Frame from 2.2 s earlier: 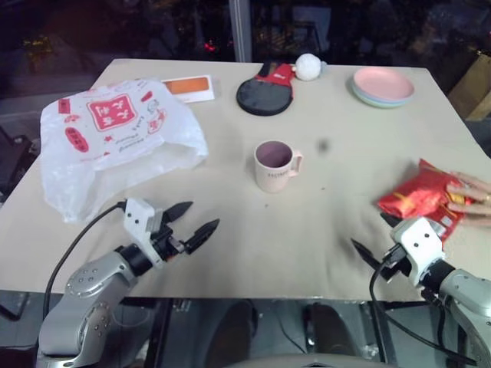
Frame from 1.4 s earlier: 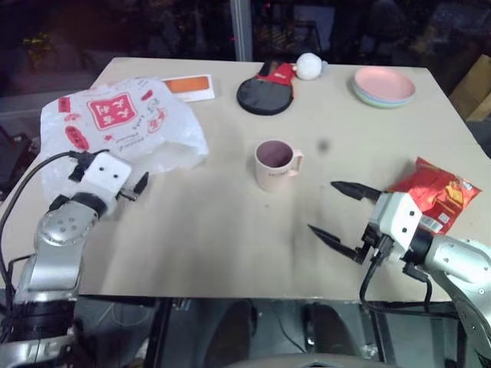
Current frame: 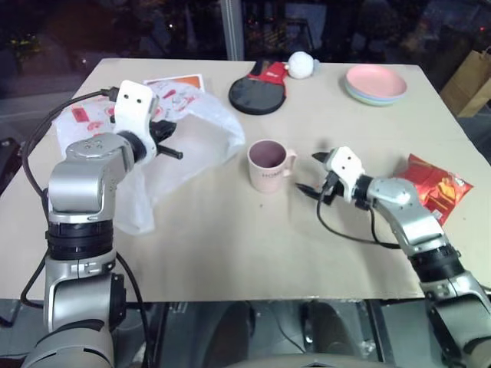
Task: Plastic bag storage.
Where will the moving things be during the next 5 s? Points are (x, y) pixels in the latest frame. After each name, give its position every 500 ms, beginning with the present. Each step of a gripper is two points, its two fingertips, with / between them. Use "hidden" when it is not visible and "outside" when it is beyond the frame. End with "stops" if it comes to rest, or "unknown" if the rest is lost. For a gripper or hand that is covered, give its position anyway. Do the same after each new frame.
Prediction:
white plastic bag with red print: (144, 148) (155, 151) (175, 152) (197, 152) (205, 155) (203, 164) (210, 169) (221, 166) (234, 165) stops
pink mug: (269, 166) (270, 168) (258, 169) (236, 167) (230, 167) (239, 156) (206, 164) (206, 164) hidden hidden hidden
red snack bag: (426, 195) (426, 195) (424, 195) (421, 195) (420, 195) (420, 195) (420, 195) (422, 196) (425, 197) (423, 197) (409, 192)
left gripper: (173, 123)/(176, 126) (185, 118)/(188, 121) (210, 112)/(213, 115) (231, 108)/(234, 110) (238, 117)/(240, 120) (238, 130)/(240, 132) (241, 113)/(243, 116) (242, 113)/(244, 115) (257, 117)/(259, 119) (261, 118)/(264, 120) (257, 116)/(259, 119)
right gripper: (295, 184)/(311, 155) (287, 163)/(297, 148) (278, 151)/(280, 148) (256, 147)/(258, 143) (251, 149)/(253, 145) (259, 144)/(261, 140) (224, 161)/(233, 150) (280, 179)/(308, 152) (369, 203)/(404, 184) (413, 217)/(440, 214) (404, 212)/(409, 208)

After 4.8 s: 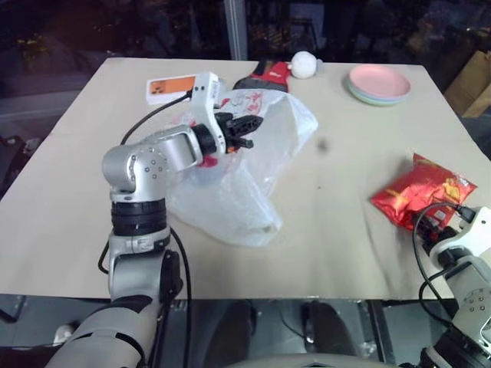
white plastic bag with red print: (234, 166) (227, 165) (212, 167) (206, 169) (203, 167) (199, 170) (199, 171) (199, 172) (201, 172) (205, 161) (208, 150)
red snack bag: (423, 196) (387, 186) (269, 203) (250, 177) (192, 170) (215, 167) (214, 170) (214, 173) (215, 173) (218, 163) (221, 154)
left gripper: (261, 117)/(263, 120) (250, 115)/(252, 117) (245, 110)/(248, 113) (242, 136)/(244, 139) (241, 125)/(243, 127) (241, 121)/(243, 123) (229, 173)/(230, 183) (217, 225)/(217, 242) (211, 255)/(215, 278) (196, 204)/(201, 220) (182, 153)/(186, 162)
right gripper: (414, 215)/(420, 212) (389, 207)/(392, 203) (287, 214)/(291, 210) (265, 184)/(269, 181) (199, 174)/(203, 170) (254, 169)/(278, 141) (268, 158)/(285, 138) (282, 146)/(292, 135) (294, 136)/(297, 133) (300, 129)/(303, 126) (305, 122)/(308, 118)

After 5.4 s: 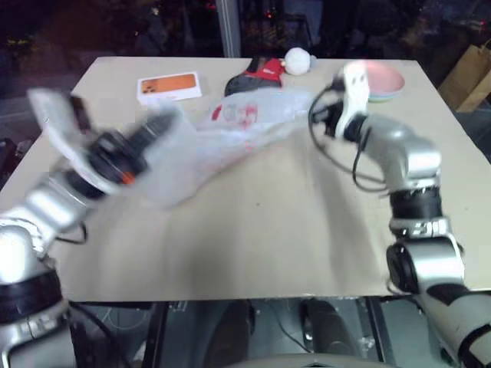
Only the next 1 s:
white plastic bag with red print: (211, 142) (265, 73) (283, 134)
red snack bag: (224, 146) (295, 100) (298, 141)
left gripper: (170, 112)/(175, 116) outside (205, 121)/(208, 123)
right gripper: (310, 117)/(313, 113) outside (335, 196)/(338, 192)

